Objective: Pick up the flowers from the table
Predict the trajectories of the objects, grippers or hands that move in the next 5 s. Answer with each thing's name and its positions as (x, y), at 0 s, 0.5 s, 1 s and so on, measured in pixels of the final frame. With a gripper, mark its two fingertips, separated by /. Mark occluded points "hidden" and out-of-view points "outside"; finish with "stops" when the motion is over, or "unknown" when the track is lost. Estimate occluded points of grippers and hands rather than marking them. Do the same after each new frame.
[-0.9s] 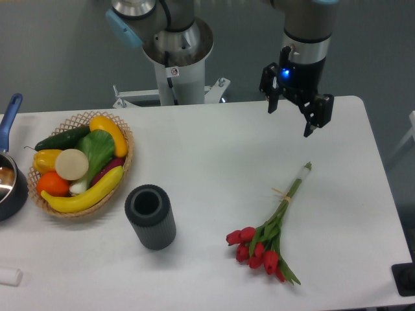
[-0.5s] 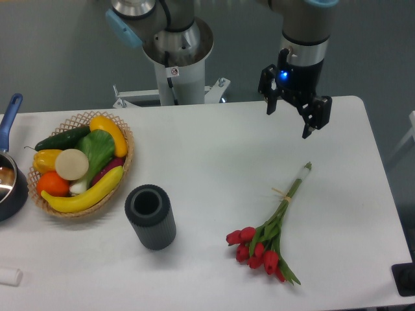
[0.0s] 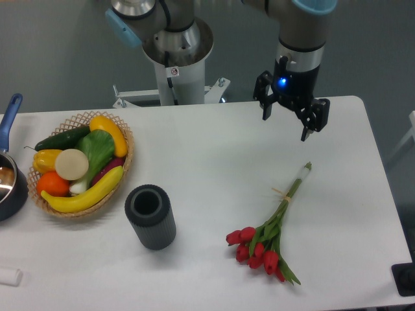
bouquet of red tulips: (270, 231) (270, 231) (270, 231) (270, 231) (270, 231) (270, 231) (270, 231) (270, 231) (270, 231) (274, 228) (279, 225)
gripper: (302, 136)/(268, 117) (296, 164)/(258, 150) (297, 202)/(261, 187) (303, 225)/(268, 211) (299, 229)/(264, 215) (298, 234)/(264, 220) (291, 237)/(259, 223) (290, 237)/(258, 222) (285, 236)/(260, 225) (278, 234)/(264, 228) (283, 232)/(270, 227)

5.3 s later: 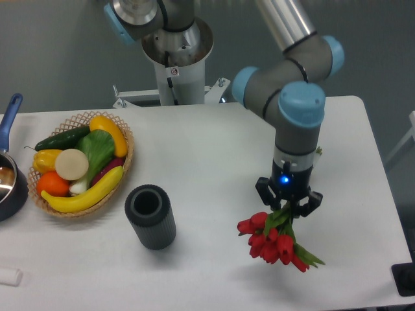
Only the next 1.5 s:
bouquet of red tulips: (281, 223) (269, 207) (261, 192) (261, 187)
gripper: (292, 222)/(277, 217) (280, 212)/(263, 208) (266, 193)/(246, 187) (267, 191)/(248, 185)

